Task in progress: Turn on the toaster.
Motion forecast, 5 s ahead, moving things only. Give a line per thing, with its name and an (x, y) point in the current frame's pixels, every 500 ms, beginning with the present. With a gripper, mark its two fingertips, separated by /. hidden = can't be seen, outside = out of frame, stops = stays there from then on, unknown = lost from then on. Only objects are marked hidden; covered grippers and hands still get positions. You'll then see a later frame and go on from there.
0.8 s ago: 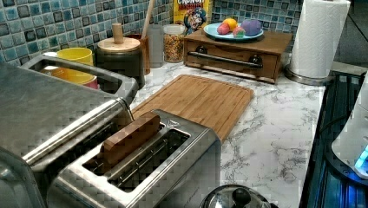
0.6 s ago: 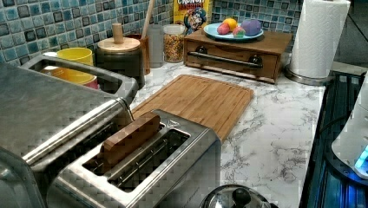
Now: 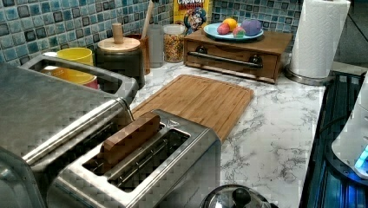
brown toast slice: (132, 149) (132, 149) (132, 149) (132, 149) (132, 149) (132, 149) (132, 149) (131, 154) (131, 159) (130, 163) (129, 164)
black robot gripper: (155, 2)/(157, 1) (159, 22)/(161, 20) (163, 41)/(166, 40) (172, 63)/(175, 61) (201, 91)/(204, 89) (198, 97)/(201, 96) (189, 103)/(191, 102) (190, 118)/(193, 116) (191, 132)/(194, 130) (190, 139)/(193, 138) (190, 141)/(193, 139)

